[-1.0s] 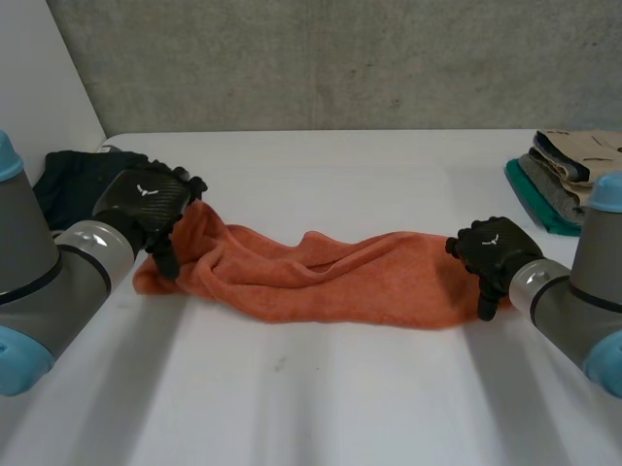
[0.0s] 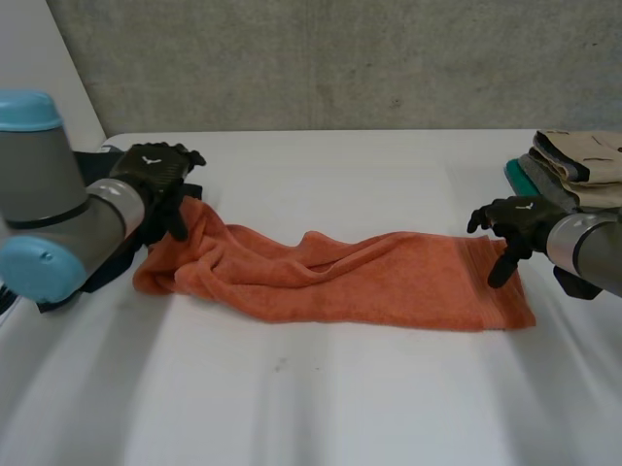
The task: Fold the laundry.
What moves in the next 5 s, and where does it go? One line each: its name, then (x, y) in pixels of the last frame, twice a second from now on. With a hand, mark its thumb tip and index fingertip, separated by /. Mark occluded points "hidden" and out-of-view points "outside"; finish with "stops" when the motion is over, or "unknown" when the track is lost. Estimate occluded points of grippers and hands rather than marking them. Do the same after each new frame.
orange towel: (332, 276) (319, 251) (279, 207) (228, 192) (258, 206) (243, 189) (258, 180) (293, 210) (315, 244) (321, 268) (326, 178)
left robot hand: (181, 236)/(203, 162) (175, 169)/(185, 132) (152, 66)/(158, 34) outside outside outside (101, 149)/(105, 124) (116, 188)/(114, 167) (115, 221)/(108, 201) (90, 237)/(79, 214) outside
right robot hand: (494, 282)/(470, 230) (484, 270)/(458, 209) (485, 201)/(459, 133) (489, 95)/(475, 41) (379, 250)/(346, 183) (341, 246)/(328, 215) (433, 192)/(412, 156) (466, 233)/(451, 194) (497, 259)/(487, 230) (575, 219)/(563, 201) (601, 136)/(591, 122)

